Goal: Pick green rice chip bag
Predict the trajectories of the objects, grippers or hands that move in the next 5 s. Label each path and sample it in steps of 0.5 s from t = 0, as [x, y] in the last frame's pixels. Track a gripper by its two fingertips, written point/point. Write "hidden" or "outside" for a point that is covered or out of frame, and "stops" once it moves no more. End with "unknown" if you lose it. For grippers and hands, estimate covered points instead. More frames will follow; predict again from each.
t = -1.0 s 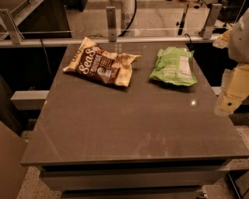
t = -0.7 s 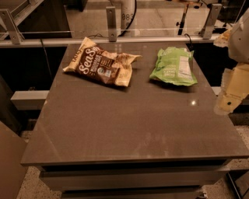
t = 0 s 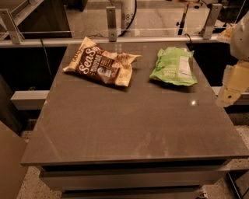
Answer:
green rice chip bag: [174, 67] [174, 67] [174, 67] [174, 67] [174, 67] [173, 67] [173, 67] [173, 67] [171, 67] [168, 66] [165, 65]
robot gripper: [217, 39]/[222, 105] [216, 40]/[221, 106] [208, 43]/[214, 105] [201, 48]/[206, 103] [198, 49]/[203, 100] [194, 51]/[199, 98] [190, 53]/[196, 98] [185, 55]/[193, 98] [181, 58]/[190, 96] [180, 59]/[187, 91] [177, 61]/[182, 84]

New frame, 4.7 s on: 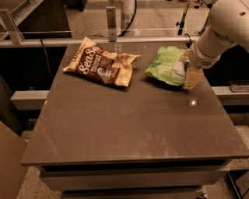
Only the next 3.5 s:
green rice chip bag: [168, 66] [163, 65] [159, 64] [160, 66] [161, 66] [154, 67] [155, 59] [157, 51]
robot gripper: [179, 60]/[186, 89] [175, 61]/[180, 81] [172, 63]/[174, 73] [172, 68]/[174, 73] [173, 68]/[174, 73] [169, 65]/[170, 69] [170, 51]/[171, 54] [170, 39]/[172, 43]

